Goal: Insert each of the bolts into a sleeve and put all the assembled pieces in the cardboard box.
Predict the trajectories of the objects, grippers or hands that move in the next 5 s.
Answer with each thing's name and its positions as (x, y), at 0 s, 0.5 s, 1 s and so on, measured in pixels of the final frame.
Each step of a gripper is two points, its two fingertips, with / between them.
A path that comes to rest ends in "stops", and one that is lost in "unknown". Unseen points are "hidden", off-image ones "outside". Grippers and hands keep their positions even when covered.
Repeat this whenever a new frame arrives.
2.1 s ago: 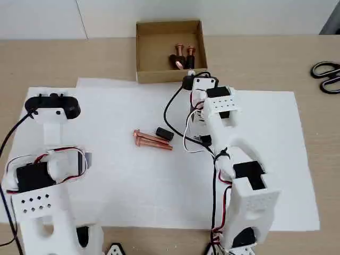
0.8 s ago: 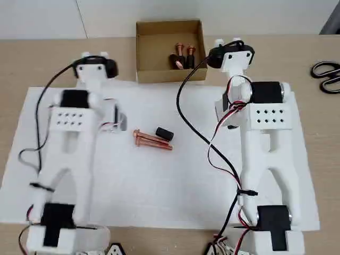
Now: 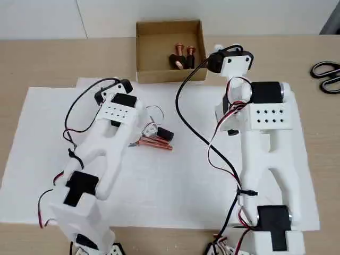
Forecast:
copper bolt: (151, 138) (152, 137) (151, 136) (150, 135) (148, 133) (138, 123) (116, 106) (104, 106) (92, 121) (94, 120) (107, 113)
copper bolt: (154, 145) (156, 142) (156, 148) (156, 155) (155, 170) (155, 176) stops
black sleeve: (233, 129) (233, 129) (233, 129) (233, 129) (233, 130) (233, 130) (233, 130) hidden (214, 125) hidden (200, 126)
left gripper: (129, 146)/(149, 135) (131, 142)/(147, 130) (137, 137)/(148, 129) (142, 132)/(149, 128) (142, 130)/(149, 127) (133, 121)/(141, 119) (112, 104)/(121, 105) (101, 99)/(110, 101) (89, 108)/(100, 109) (90, 109)/(102, 109) (101, 106)/(113, 104)
right gripper: (226, 128)/(240, 126) (226, 128)/(240, 126) (226, 128)/(240, 126) (226, 128)/(240, 126) (226, 129)/(240, 127) (226, 130)/(240, 127) (226, 130)/(240, 127) (223, 128)/(237, 125) (209, 128)/(224, 122) (201, 125)/(216, 119) (192, 124)/(208, 120)

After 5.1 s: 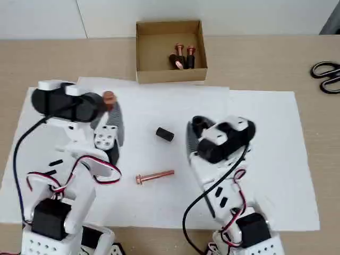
copper bolt: (110, 112) (126, 105) (156, 124) (159, 128) (161, 131) (162, 133) (161, 139) (159, 145) (159, 149) (160, 150) (160, 152)
black sleeve: (200, 126) (186, 139) (177, 147) (168, 154) (167, 154) (165, 156) hidden hidden hidden hidden hidden
left gripper: (104, 105)/(116, 103) (120, 99)/(133, 96) (150, 117)/(163, 116) (154, 121)/(166, 121) (155, 124)/(168, 124) (156, 126)/(168, 127) (154, 131)/(167, 132) (154, 138)/(166, 139) (152, 142)/(165, 143) (149, 141)/(167, 145) (146, 140)/(168, 146)
right gripper: (190, 124)/(207, 120) (177, 138)/(192, 134) (169, 147)/(184, 142) (161, 155)/(174, 147) (160, 156)/(173, 148) (158, 157)/(171, 149) stops

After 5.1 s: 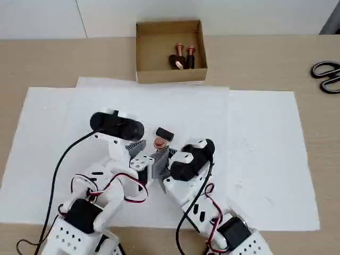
copper bolt: (160, 152) (172, 147) (183, 143) (194, 112) (199, 51) (181, 31) hidden hidden (151, 57) (144, 56) (144, 57)
black sleeve: hidden hidden hidden (195, 114) (203, 59) hidden hidden hidden (151, 63) (144, 61) (144, 62)
left gripper: (145, 140)/(168, 147) (110, 151)/(127, 155) (74, 161)/(85, 163) (53, 169)/(61, 168) (54, 170)/(62, 169) stops
right gripper: (158, 157)/(171, 149) (167, 150)/(182, 143) (177, 143)/(192, 136) (187, 112)/(203, 106) (191, 55)/(206, 50) (172, 34)/(184, 30) (157, 43)/(168, 39) (157, 46)/(174, 41) (157, 37)/(184, 30) (166, 34)/(196, 27) (178, 39)/(208, 33)

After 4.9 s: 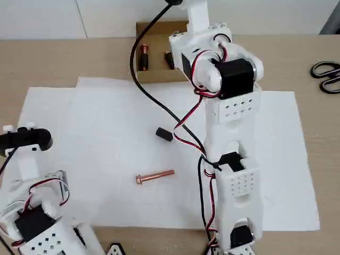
left gripper: (56, 172)/(63, 172) (56, 172)/(63, 172) (56, 172)/(63, 172) (56, 173)/(64, 173) (57, 174)/(64, 173) (57, 174)/(64, 173) (57, 174)/(64, 173) (46, 163)/(54, 161) (68, 124)/(81, 121) (94, 147)/(110, 144) (119, 169)/(139, 167)
right gripper: (175, 36)/(205, 30) (191, 54)/(221, 47) (176, 112)/(200, 102) (163, 130)/(183, 119) (160, 137)/(176, 124) (159, 141)/(171, 126) (161, 138)/(169, 127) (181, 116)/(192, 108) (214, 109)/(226, 103) (222, 108)/(235, 103) (231, 107)/(243, 103)

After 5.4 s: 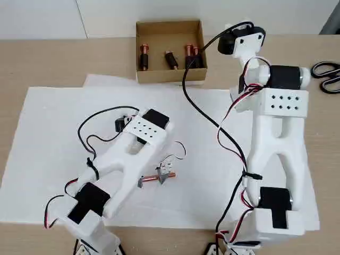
copper bolt: (156, 177) (154, 165) (153, 156) (154, 173) (156, 182) (156, 183) (156, 183) (157, 183) (157, 184) (157, 170) (142, 138)
left gripper: (140, 188)/(161, 185) (139, 181)/(160, 175) (138, 172)/(158, 164) (141, 171)/(160, 164) (137, 169)/(159, 174) (144, 174)/(157, 193) (146, 178)/(155, 195) (147, 182)/(152, 192) (148, 185)/(152, 193) (149, 173)/(154, 180) (134, 143)/(142, 149)

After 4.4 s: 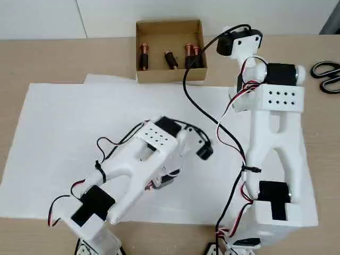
copper bolt: (161, 177) (143, 140) (137, 128) (138, 116) (129, 109) (130, 114) (131, 116) (132, 117) (132, 118) (132, 118) hidden
left gripper: (152, 180)/(157, 188) (135, 145)/(143, 151) (130, 136)/(138, 139) (137, 129)/(146, 126) (132, 121)/(139, 113) (135, 121)/(138, 113) (137, 120)/(137, 112) (138, 120)/(137, 112) (138, 122)/(138, 114) (140, 126)/(145, 112) (145, 135)/(160, 104)
right gripper: (236, 106)/(249, 102) (236, 106)/(249, 102) (236, 106)/(249, 102) (236, 106)/(249, 102) (236, 106)/(249, 102) (231, 106)/(244, 102) (229, 106)/(242, 102) (228, 106)/(241, 102) (226, 106)/(239, 102) stops

